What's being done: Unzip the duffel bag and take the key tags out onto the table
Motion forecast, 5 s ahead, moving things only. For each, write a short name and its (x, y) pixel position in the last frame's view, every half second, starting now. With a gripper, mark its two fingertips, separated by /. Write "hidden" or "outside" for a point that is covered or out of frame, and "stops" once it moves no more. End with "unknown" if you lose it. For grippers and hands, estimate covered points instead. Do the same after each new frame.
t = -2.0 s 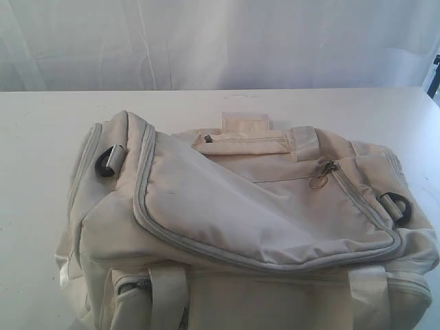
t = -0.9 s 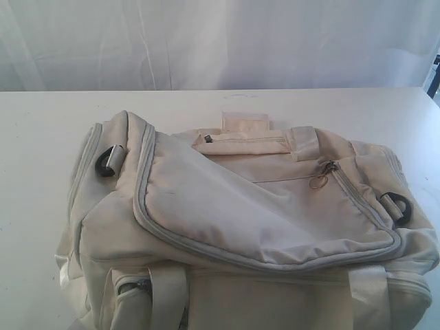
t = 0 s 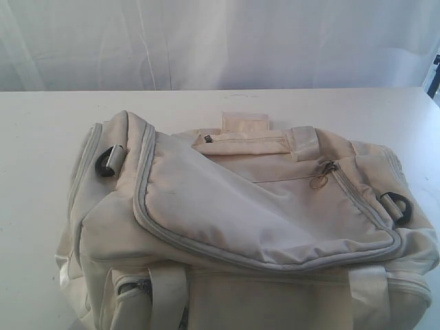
robot's left gripper: outside outside (36, 80)/(39, 79) (312, 124)/(314, 124) (301, 137)/(333, 138) (301, 151)/(332, 156) (292, 146)/(329, 149) (298, 151)/(333, 150) (319, 142)/(321, 142) (329, 117)/(332, 117) (323, 114)/(325, 114)
robot's right gripper: outside outside outside outside outside outside outside outside outside outside (346, 159)/(346, 159)

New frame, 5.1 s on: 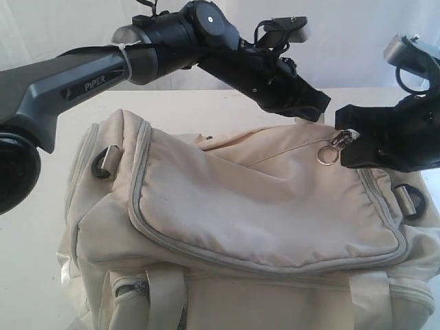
robot's left gripper: (322, 111)/(324, 111) (319, 106)/(322, 106) (319, 107)/(321, 107) (319, 107)/(321, 107) (319, 107)/(321, 107) (318, 105)/(320, 105) (314, 97)/(317, 97) (308, 93)/(310, 93) (308, 93)/(310, 93) (303, 90)/(310, 91) (277, 89)/(301, 96)
robot's right gripper: (341, 162)/(341, 162) (321, 150)/(350, 162) (306, 156)/(331, 169) (319, 158)/(326, 161) (322, 170)/(323, 171) (356, 169)/(358, 170) (380, 186)/(382, 186) (400, 208)/(402, 208) (400, 263)/(402, 263) (376, 288)/(379, 288) (362, 294)/(395, 291)

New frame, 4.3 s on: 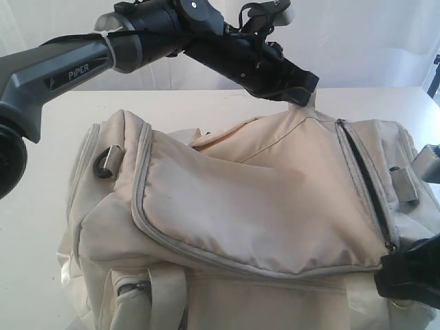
robot's left gripper: (307, 95)/(310, 95) (281, 83)/(308, 87) (268, 101)/(286, 107) (275, 136)/(291, 139) outside (419, 311)/outside (386, 250)/(422, 300) (369, 235)/(413, 277) (358, 222)/(403, 263) (379, 234)/(425, 278) (361, 215)/(405, 253)
robot's right gripper: (378, 295)/(380, 295) (367, 292)/(388, 291) (375, 243)/(410, 237) (407, 191)/outside (348, 205)/(380, 205) (356, 181)/(358, 181) (354, 177)/(356, 177) (352, 170)/(353, 170) (348, 166)/(349, 166) stops

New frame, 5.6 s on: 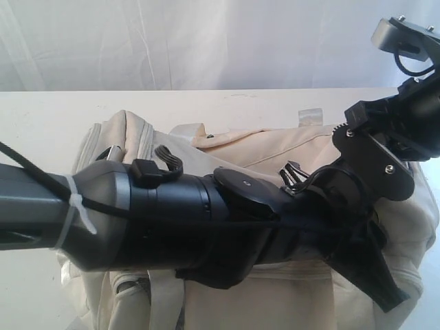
robot's left gripper: (361, 207)/(390, 230) (367, 219)/(372, 224) (370, 229)/(374, 233) (338, 238)/(341, 242) (323, 266)/(327, 271) (301, 312)/(305, 317) (271, 306)/(275, 309) (228, 327)/(231, 329) (142, 264)/(145, 267) (63, 242)/(66, 245) (18, 241)/(21, 244)
robot's right gripper: (344, 164)/(345, 164) (343, 162)/(344, 162) (343, 160)/(345, 160) (344, 160)/(346, 160) (344, 158)/(346, 158) (348, 158)/(349, 158) (352, 159)/(353, 159) (355, 160)/(356, 160) (356, 160)/(358, 160) (359, 161)/(361, 161) (359, 161)/(362, 161)

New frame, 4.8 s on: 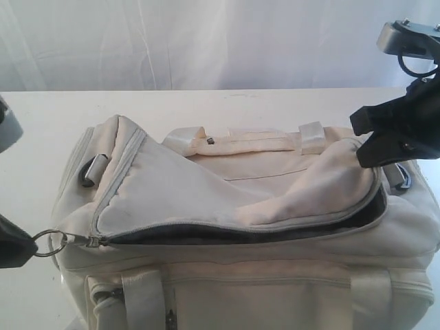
robot's left gripper: (26, 244)/(29, 247) (36, 240)/(39, 243) (39, 237)/(42, 240) (39, 237)/(42, 240) (44, 233)/(47, 236) (43, 238)/(46, 240) (45, 248)/(48, 250) (51, 239)/(54, 241) (55, 236)/(58, 239) (63, 209)/(66, 212) (66, 177)/(69, 179)
robot's right gripper: (360, 161)/(361, 161) (342, 158)/(376, 160) (373, 78)/(403, 80) (292, 118)/(293, 118) (236, 173)/(236, 173) (140, 248)/(149, 215) (144, 272)/(152, 229) (151, 259)/(154, 247) (156, 269)/(157, 266) stops

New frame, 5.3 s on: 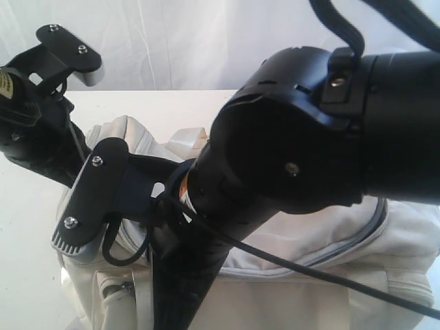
robot's left gripper: (89, 156)/(92, 157) (85, 105)/(88, 107) (93, 104)/(96, 106) (123, 114)/(125, 115) (160, 120)/(161, 123) (160, 152)/(159, 180) (170, 158)/(168, 195) (171, 163)/(170, 198) (161, 184)/(161, 187) (170, 139)/(170, 141) (164, 141)/(164, 144)
robot's right gripper: (158, 270)/(158, 267) (159, 269)/(159, 267) (166, 277)/(167, 275) (156, 285)/(157, 283) (148, 300)/(175, 237) (221, 255)/(251, 190) (251, 259)/(278, 194) (312, 251)/(338, 199) (314, 240)/(342, 189) (313, 250)/(339, 199) (300, 242)/(327, 192)

